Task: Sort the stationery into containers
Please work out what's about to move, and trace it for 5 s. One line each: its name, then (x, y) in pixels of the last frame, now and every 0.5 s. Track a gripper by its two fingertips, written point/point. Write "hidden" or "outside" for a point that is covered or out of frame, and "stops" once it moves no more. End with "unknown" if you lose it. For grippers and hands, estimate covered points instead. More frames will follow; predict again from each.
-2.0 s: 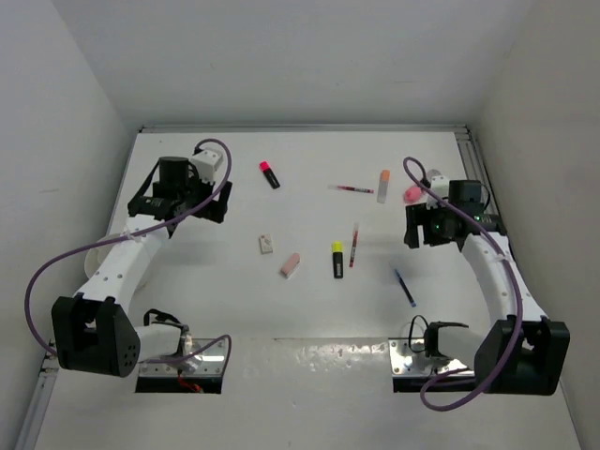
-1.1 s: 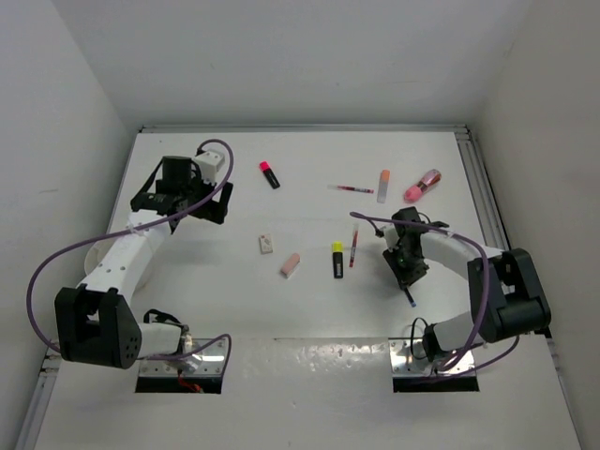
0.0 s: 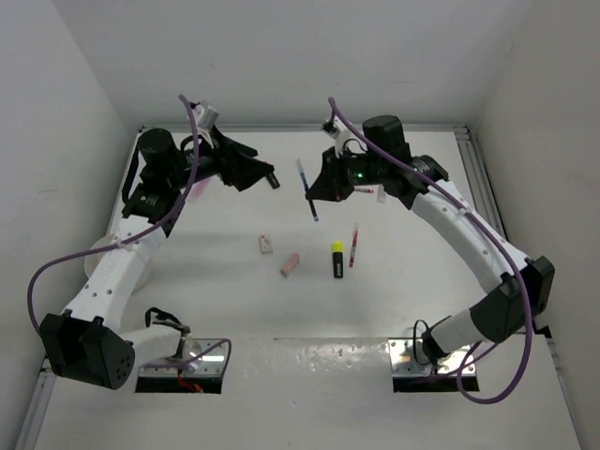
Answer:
blue pen: (307, 189) (295, 196) (282, 198) (181, 167) hidden hidden hidden hidden hidden hidden hidden
left gripper: (274, 169)/(258, 153) (285, 168)/(272, 156) (284, 175)/(282, 170) (179, 159)/(176, 158) (118, 211)/(114, 211) (118, 237)/(114, 237) (118, 243)/(114, 243) (124, 224)/(104, 230) (136, 199)/(107, 203) (168, 204)/(145, 200) (179, 205)/(157, 200)
right gripper: (306, 197)/(309, 194) (292, 201)/(295, 198) (279, 203)/(283, 200) (314, 182)/(331, 181) (341, 188)/(357, 187) (351, 185)/(367, 186) (354, 186)/(369, 187) (364, 184)/(380, 183) (371, 180)/(387, 176) (360, 189)/(371, 184) (355, 191)/(362, 187)

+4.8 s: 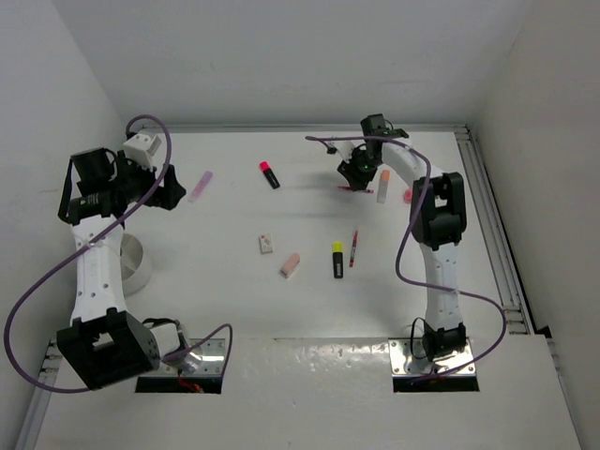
pink pen: (352, 188) (350, 188) (325, 169) (292, 168) (259, 183) (239, 192) (191, 180) hidden hidden hidden hidden
left gripper: (178, 204)/(157, 199) (180, 205)/(158, 201) (194, 185)/(176, 186) (215, 169)/(201, 171) (230, 166)/(220, 164) (231, 168)/(226, 166) (186, 161)/(185, 156) (139, 197)/(136, 195) (119, 225)/(115, 225) (128, 233)/(107, 238) (129, 219)/(101, 226)
right gripper: (353, 190)/(363, 186) (356, 191)/(361, 188) (331, 176)/(336, 174) (297, 177)/(301, 175) (263, 192)/(267, 189) (243, 204)/(253, 199) (275, 197)/(294, 195) (308, 214)/(327, 211) (328, 224)/(345, 219) (347, 235)/(363, 230) (359, 242)/(375, 237)

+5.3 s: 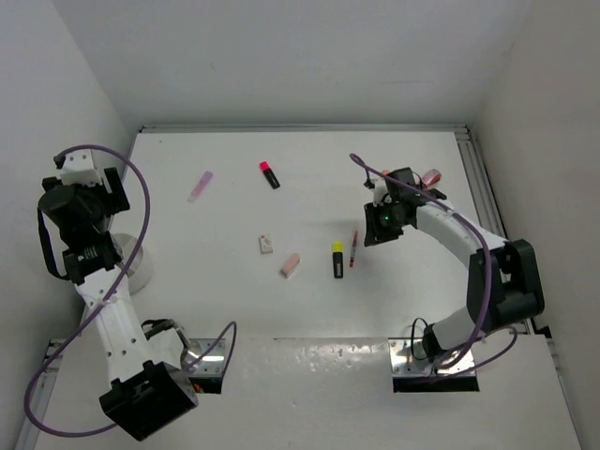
red pen: (353, 246) (353, 246) (342, 216) (329, 180) (271, 196) (250, 201) (243, 200) hidden hidden hidden hidden
left gripper: (128, 209)/(97, 216) (129, 207)/(97, 212) (162, 189)/(137, 195) (200, 169)/(184, 174) (242, 171)/(229, 162) (251, 173)/(245, 166) (233, 176)/(230, 171) (137, 187)/(133, 186) (118, 213)/(115, 213) (119, 227)/(106, 231) (123, 218)/(97, 225)
right gripper: (366, 246)/(382, 240) (354, 252)/(369, 250) (342, 224)/(352, 223) (330, 190)/(335, 189) (273, 207)/(277, 205) (253, 212)/(257, 209) (255, 218)/(281, 222) (320, 204)/(342, 205) (331, 211)/(354, 211) (337, 218)/(358, 217) (343, 232)/(364, 228)

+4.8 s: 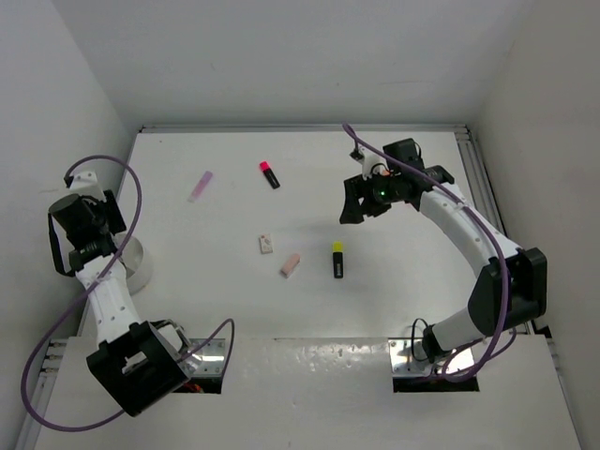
yellow-capped black highlighter: (337, 260) (337, 260) (337, 260) (338, 260) (310, 233) (274, 214) (255, 213) (244, 212) (188, 214) (145, 233) (141, 245)
left gripper: (125, 230)/(101, 236) (121, 204)/(92, 212) (138, 194)/(106, 197) (144, 194)/(113, 196) (195, 191)/(172, 190) (240, 190)/(225, 186) (244, 191)/(231, 186) (241, 194)/(235, 188) (191, 201)/(183, 198) (155, 227)/(143, 225) (150, 235)/(139, 234)
right gripper: (340, 223)/(362, 221) (346, 241)/(367, 236) (338, 258)/(363, 257) (334, 263)/(349, 260) (305, 237)/(317, 235) (270, 220)/(281, 217) (251, 219)/(263, 216) (240, 219)/(253, 216) (280, 184)/(299, 186) (310, 162)/(334, 167) (311, 167)/(335, 171)

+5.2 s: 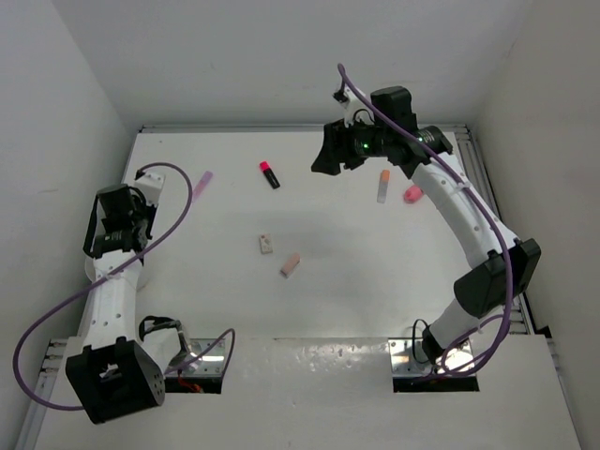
pink-capped black highlighter: (269, 174) (269, 174) (269, 174) (269, 175) (269, 175) (269, 178) (270, 191) (240, 177) (231, 182) (224, 185) (187, 182)
left gripper: (148, 239)/(137, 237) (155, 239)/(129, 235) (167, 186)/(141, 181) (185, 190)/(163, 184) (184, 191)/(162, 185) (188, 191)/(164, 186) (200, 194)/(177, 191) (230, 182)/(208, 182) (231, 175)/(211, 176) (228, 176)/(216, 179) (190, 173)/(179, 179)
right gripper: (311, 170)/(336, 173) (311, 172)/(333, 173) (288, 173)/(303, 171) (281, 187)/(295, 179) (272, 191)/(284, 184) (274, 188)/(281, 182) (273, 199)/(280, 194) (247, 189)/(254, 183) (240, 195)/(246, 189) (234, 201)/(242, 194) (256, 200)/(276, 207)

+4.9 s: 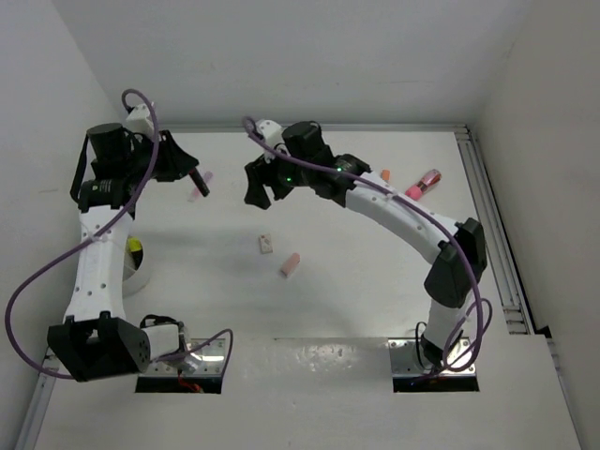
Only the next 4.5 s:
pink-capped black highlighter: (195, 176) (151, 209) hidden hidden (133, 252) hidden hidden (133, 252) stops
pale purple highlighter: (200, 187) (200, 187) (200, 187) (200, 187) (200, 187) (200, 187) (200, 187) (200, 187) (188, 180) (167, 170)
left gripper: (198, 164)/(187, 172) (158, 211)/(148, 211) (153, 230)/(142, 230) (154, 236)/(139, 235) (166, 224)/(141, 222) (191, 186)/(169, 183) (199, 183)/(182, 180) (208, 180)/(195, 177) (198, 179)/(187, 176) (175, 178)/(164, 176)
right gripper: (246, 202)/(266, 208) (301, 195)/(320, 201) (306, 202)/(325, 206) (307, 203)/(326, 207) (314, 201)/(332, 205) (326, 198)/(344, 200) (332, 201)/(351, 202) (339, 204)/(358, 204) (341, 206)/(361, 206) (340, 207)/(361, 207)

